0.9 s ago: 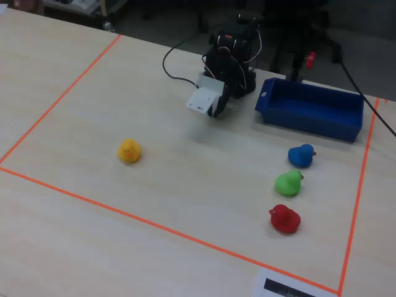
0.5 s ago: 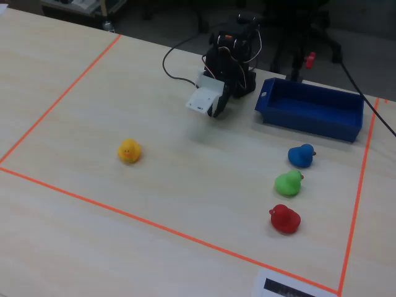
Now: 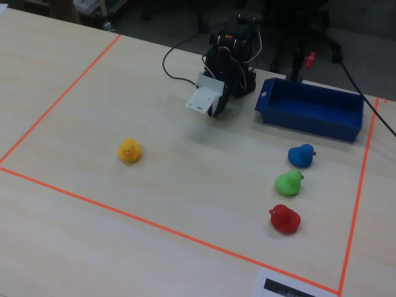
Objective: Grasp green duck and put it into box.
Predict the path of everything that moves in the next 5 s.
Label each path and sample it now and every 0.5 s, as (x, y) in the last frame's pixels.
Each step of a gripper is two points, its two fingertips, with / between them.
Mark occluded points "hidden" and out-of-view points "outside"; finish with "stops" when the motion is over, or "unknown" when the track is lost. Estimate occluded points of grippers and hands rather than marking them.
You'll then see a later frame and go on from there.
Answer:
gripper: (212, 118)/(212, 118) (212, 118)/(212, 118) (212, 118)/(212, 118) (205, 105)/(221, 113) (234, 107)/(256, 114) (258, 141)/(282, 149) (287, 156)/(312, 164) (293, 164)/(318, 172) (287, 172)/(313, 179) (283, 176)/(309, 183) (278, 183)/(293, 188)

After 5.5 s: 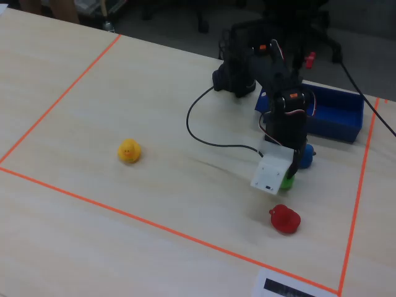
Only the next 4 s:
green rubber duck: (282, 178) (296, 132) (306, 98) (304, 90) (296, 98) (298, 108) stops
gripper: (278, 176)/(283, 178) (282, 125)/(287, 127) (309, 93)/(314, 94) (300, 91)/(305, 91) (291, 98)/(297, 98) (286, 101)/(296, 101) (213, 95)/(213, 95) (190, 104)/(190, 104) (206, 121)/(206, 121)

